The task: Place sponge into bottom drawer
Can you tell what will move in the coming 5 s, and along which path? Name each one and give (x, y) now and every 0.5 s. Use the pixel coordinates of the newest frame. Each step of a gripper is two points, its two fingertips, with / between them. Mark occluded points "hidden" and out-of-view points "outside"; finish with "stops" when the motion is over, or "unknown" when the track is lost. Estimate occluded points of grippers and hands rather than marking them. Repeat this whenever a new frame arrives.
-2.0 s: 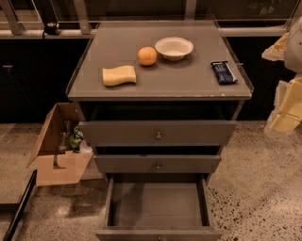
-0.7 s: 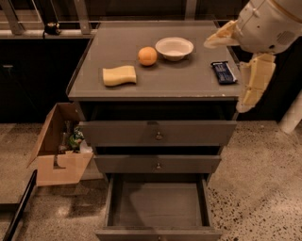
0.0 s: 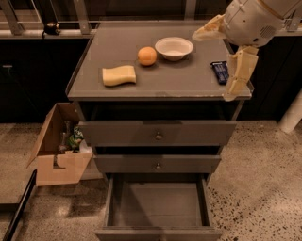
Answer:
robot gripper: (193, 38)/(227, 99) (185, 33)/(218, 88) (171, 29)/(203, 76) (157, 29)/(184, 74) (144, 32)/(168, 77) (144, 33)/(166, 78) (134, 36)/(157, 79) (126, 40)/(148, 82) (117, 45)/(139, 84) (112, 49)/(132, 85) (113, 55)/(129, 81)

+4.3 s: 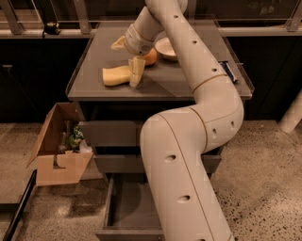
yellow sponge: (119, 76) (117, 75) (114, 74) (112, 73) (111, 72) (112, 63) (114, 56) (123, 50) (131, 45) (134, 53) (137, 62)
robot gripper: (112, 48)/(133, 86) (113, 53)/(130, 82) (114, 59)/(126, 79) (115, 63)/(124, 77) (114, 62)/(123, 76) (117, 53)/(125, 68) (120, 45)/(127, 63) (131, 37)/(137, 60) (140, 33)/(144, 59) (143, 41)/(147, 67) (146, 50)/(151, 75)

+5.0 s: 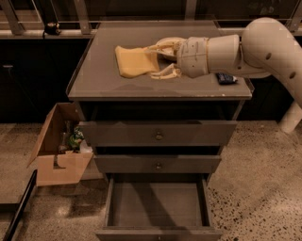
yellow sponge: (137, 62) (141, 81) (144, 101) (148, 119) (149, 123) (147, 132) (147, 144) (145, 158) (144, 171) (144, 174) (143, 175)
robot gripper: (146, 50)/(151, 75) (150, 71)/(151, 95) (154, 92)/(152, 115) (158, 112)/(154, 133) (159, 118)/(154, 137) (157, 125)/(153, 145) (156, 138)/(152, 157) (154, 152)/(151, 170) (151, 165)/(149, 183) (151, 167)/(149, 184) (150, 169)/(148, 185)

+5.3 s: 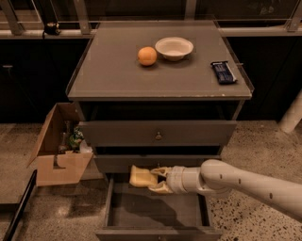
yellow sponge: (144, 177) (147, 183) (149, 187) (151, 191) (152, 192) (153, 195) (154, 198) (154, 201) (154, 202) stops
robot gripper: (151, 171)/(149, 188) (154, 177)/(152, 192) (156, 182)/(154, 196) (158, 186)/(155, 199) (158, 187)/(156, 200) (159, 190)/(156, 203) (160, 194)/(157, 206) (160, 197)/(157, 209) (159, 199)/(156, 210) stops

